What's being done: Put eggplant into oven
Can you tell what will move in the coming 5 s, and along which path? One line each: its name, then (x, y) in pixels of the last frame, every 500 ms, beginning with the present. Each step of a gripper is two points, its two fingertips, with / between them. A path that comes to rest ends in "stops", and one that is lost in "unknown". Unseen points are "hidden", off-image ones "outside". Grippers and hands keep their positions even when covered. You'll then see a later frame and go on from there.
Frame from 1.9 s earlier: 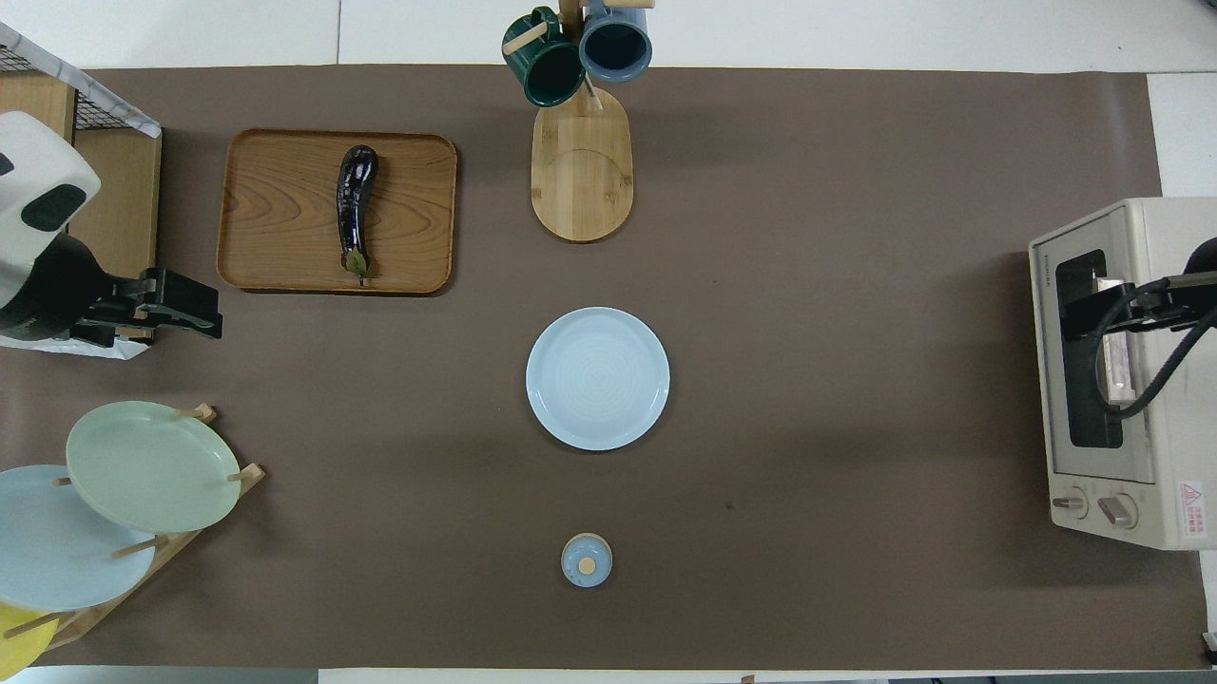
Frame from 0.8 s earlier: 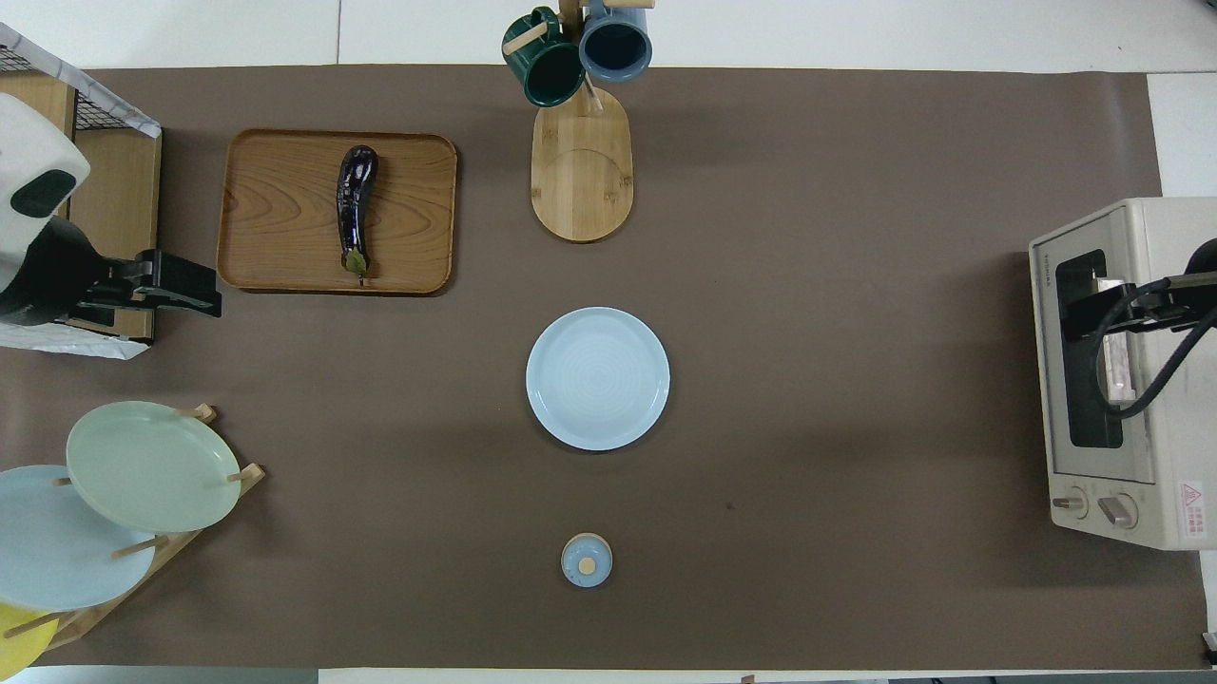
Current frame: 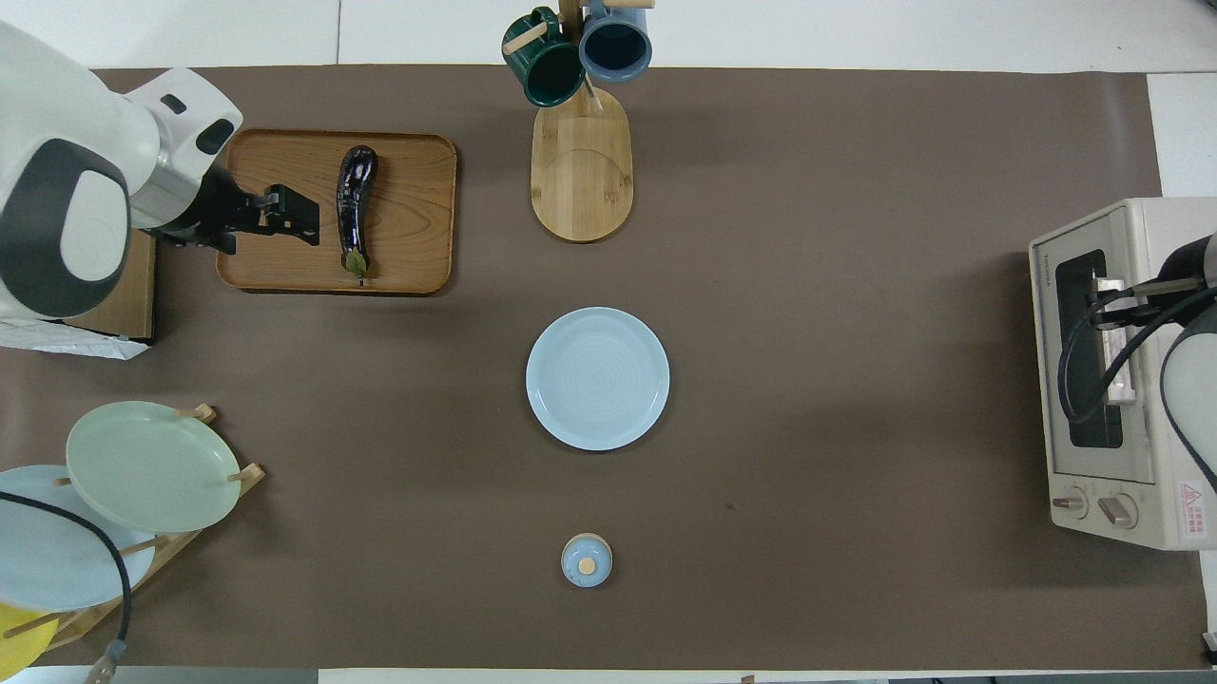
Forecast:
dark purple eggplant: (354, 211) (354, 211) (354, 211) (354, 211) (354, 212) (333, 219) (434, 283) (555, 354) (593, 377) stops
oven door with glass window: (1093, 348) (1093, 348) (1086, 348) (1050, 348) (1014, 352) (998, 355) (989, 357) stops
robot's left gripper: (313, 230)/(236, 239) (375, 203)/(311, 202) (375, 202)/(312, 194) (378, 207)/(318, 198) (366, 210)/(342, 207) (346, 214)/(322, 213) (435, 289)/(407, 291) (582, 351)/(556, 352) (608, 379)/(584, 380) (612, 370)/(560, 372) (475, 296)/(401, 305)
robot's right gripper: (1105, 319)/(1103, 319) (1116, 345)/(1115, 346) (1115, 345)/(1114, 346) (1034, 346)/(1034, 346) (961, 345)/(961, 345) (928, 347)/(927, 347) (911, 351)/(910, 351) (878, 352)/(877, 352) (879, 339)/(859, 338) (905, 326)/(835, 327) (832, 307)/(758, 316)

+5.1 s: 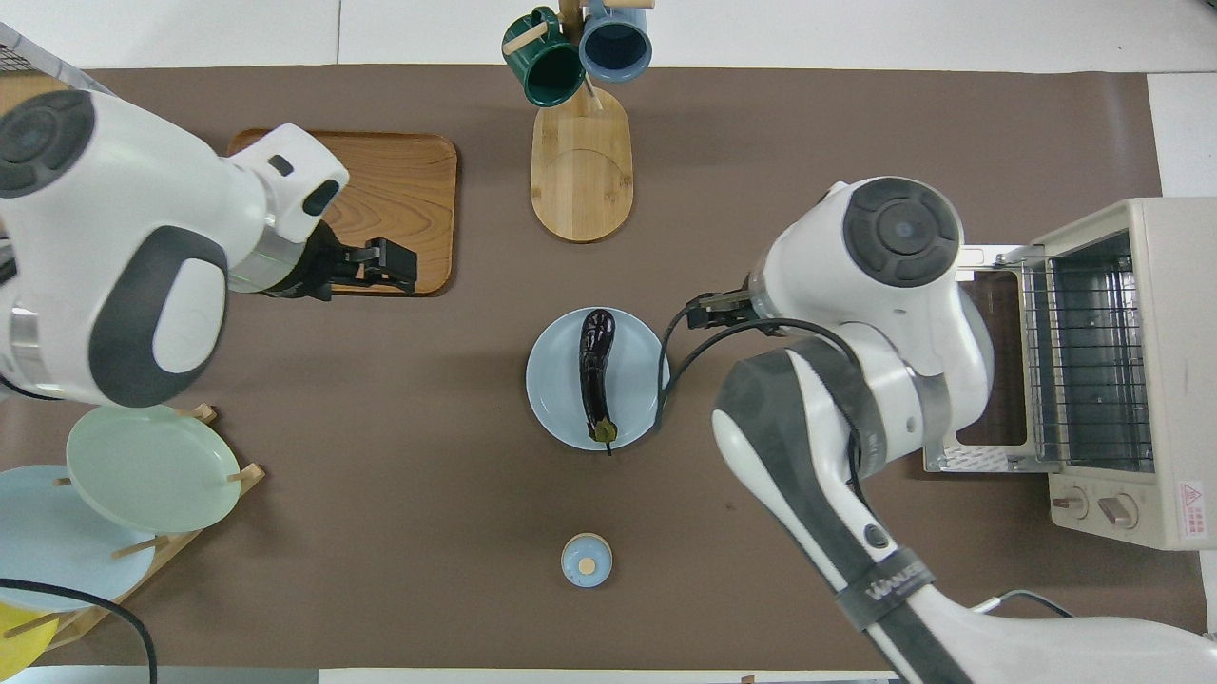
dark purple eggplant: (595, 376) hidden (595, 376) (598, 373) (652, 345) (711, 315) hidden hidden hidden (1057, 367) hidden
light blue plate: (597, 378) (597, 378) (597, 378) (601, 376) (656, 349) (715, 319) hidden (1097, 363) (1092, 367) (1082, 371) hidden
robot's left gripper: (407, 278)/(330, 288) (265, 291)/(175, 294) (241, 315)/(145, 317) (242, 316)/(146, 318) (238, 306)/(140, 308) (237, 316)/(139, 318) (232, 316)/(133, 319) stops
robot's right gripper: (782, 309)/(707, 318) (592, 341)/(518, 348) (544, 371)/(502, 378) (544, 382)/(521, 386) (568, 363)/(566, 363) (779, 315)/(777, 316) (978, 357)/(976, 357) (1035, 378)/(1033, 378) (1033, 379)/(1021, 380) (1025, 369)/(1003, 372) (910, 345)/(909, 345)

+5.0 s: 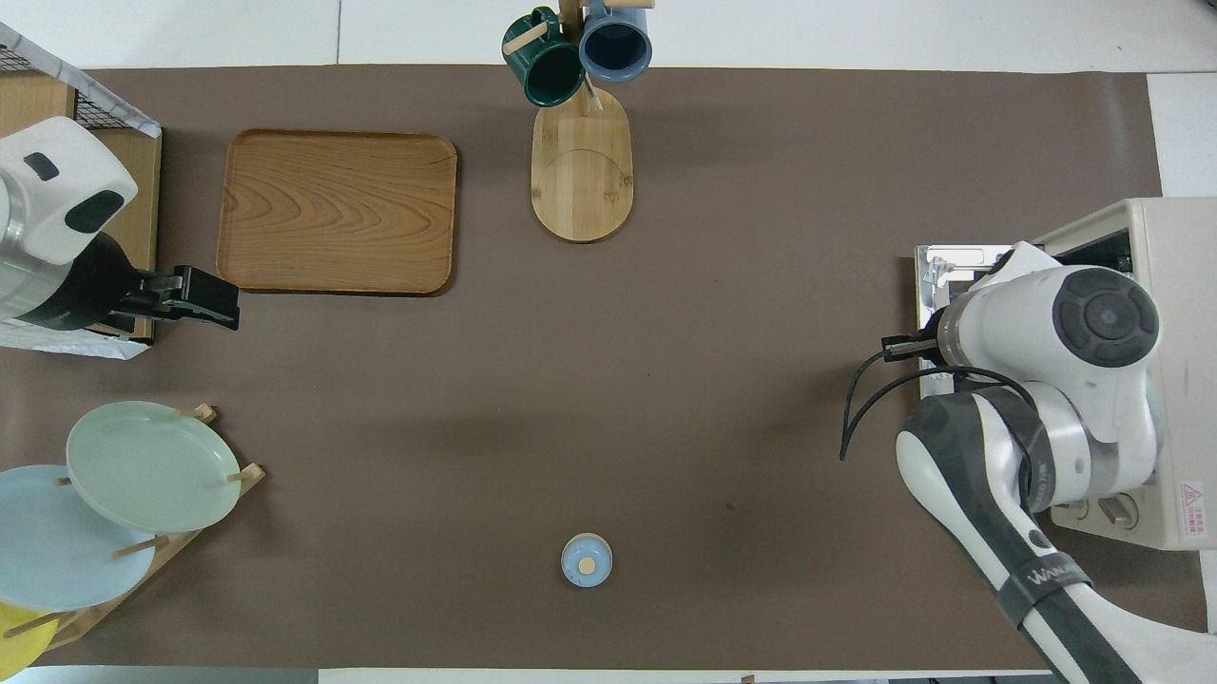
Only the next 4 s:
oven door with glass window: (985, 357) (985, 357) (985, 357) (1006, 353) (1085, 348) stops
robot's right gripper: (911, 344)/(910, 345) (888, 359)/(888, 359) (908, 363)/(908, 363) (949, 352)/(948, 352) (1098, 344)/(1097, 344) (1118, 330)/(1115, 331) (1111, 323)/(1064, 332) (1155, 312)/(1058, 327) (1160, 306)/(1062, 316)

